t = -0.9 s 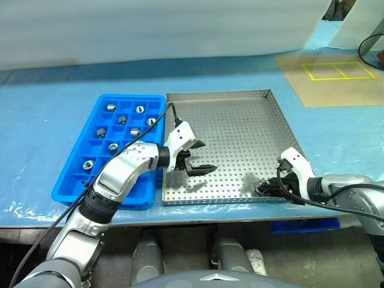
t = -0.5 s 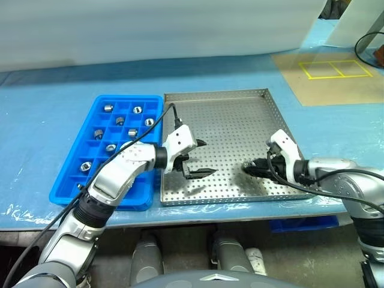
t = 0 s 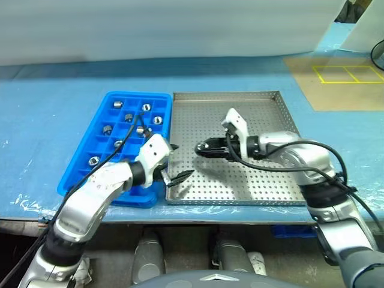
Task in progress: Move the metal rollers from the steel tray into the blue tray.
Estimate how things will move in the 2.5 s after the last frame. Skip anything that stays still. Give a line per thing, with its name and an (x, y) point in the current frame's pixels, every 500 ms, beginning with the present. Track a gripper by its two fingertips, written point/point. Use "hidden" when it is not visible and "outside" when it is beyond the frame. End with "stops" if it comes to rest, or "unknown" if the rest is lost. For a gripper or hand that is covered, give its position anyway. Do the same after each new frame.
metal roller: (202, 147) (166, 157) (158, 169) (169, 175) (159, 174) (144, 179)
left gripper: (179, 147)/(194, 170) (149, 162)/(172, 182) (142, 164)/(166, 184) (144, 161)/(166, 183) (155, 133)/(176, 151) (174, 122)/(195, 140)
right gripper: (200, 144)/(196, 152) (163, 152)/(161, 163) (154, 164)/(155, 176) (162, 160)/(163, 182) (180, 136)/(175, 157) (206, 122)/(194, 140)

